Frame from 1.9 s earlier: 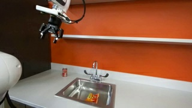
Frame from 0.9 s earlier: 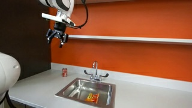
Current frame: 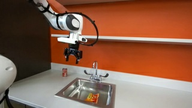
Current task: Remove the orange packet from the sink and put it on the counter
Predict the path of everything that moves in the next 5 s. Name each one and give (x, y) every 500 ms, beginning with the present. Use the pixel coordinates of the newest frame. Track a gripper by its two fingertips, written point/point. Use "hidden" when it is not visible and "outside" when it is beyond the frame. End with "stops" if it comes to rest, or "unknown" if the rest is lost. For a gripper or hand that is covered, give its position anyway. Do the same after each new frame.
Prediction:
gripper: (77, 64)/(68, 61) (83, 74)/(74, 72) (88, 85)/(80, 81) (92, 89)/(84, 86) (96, 93)/(88, 89) (97, 95)/(90, 92) (97, 96)/(89, 92) (97, 96)/(89, 93) (96, 97)/(89, 93) (95, 98)/(90, 95) (95, 99)/(89, 96)

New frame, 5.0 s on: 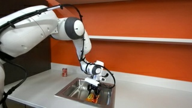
orange snack packet: (93, 98) (93, 98) (93, 98) (92, 96) (91, 94) (89, 92) (83, 91) (75, 85) (66, 80) (57, 79) (50, 81)
gripper: (95, 99)/(89, 96) (93, 98)/(91, 97) (93, 97)/(92, 96) (92, 94)/(92, 94) (91, 92)/(91, 91) (89, 91)/(88, 90) (83, 90)/(83, 89) (76, 84)/(75, 84) (67, 78)/(66, 78) (57, 78)/(57, 78) (51, 80)/(50, 79)

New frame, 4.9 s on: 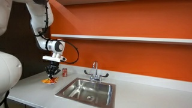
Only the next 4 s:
orange snack packet: (50, 81) (50, 82) (50, 84) stops
gripper: (51, 79)/(50, 79) (50, 82)/(49, 82) (51, 84)/(49, 84) (54, 83)/(47, 81) (56, 77)/(46, 76) (54, 76)/(44, 74) (50, 75)/(39, 72) (48, 71)/(37, 68) (48, 69)/(36, 66)

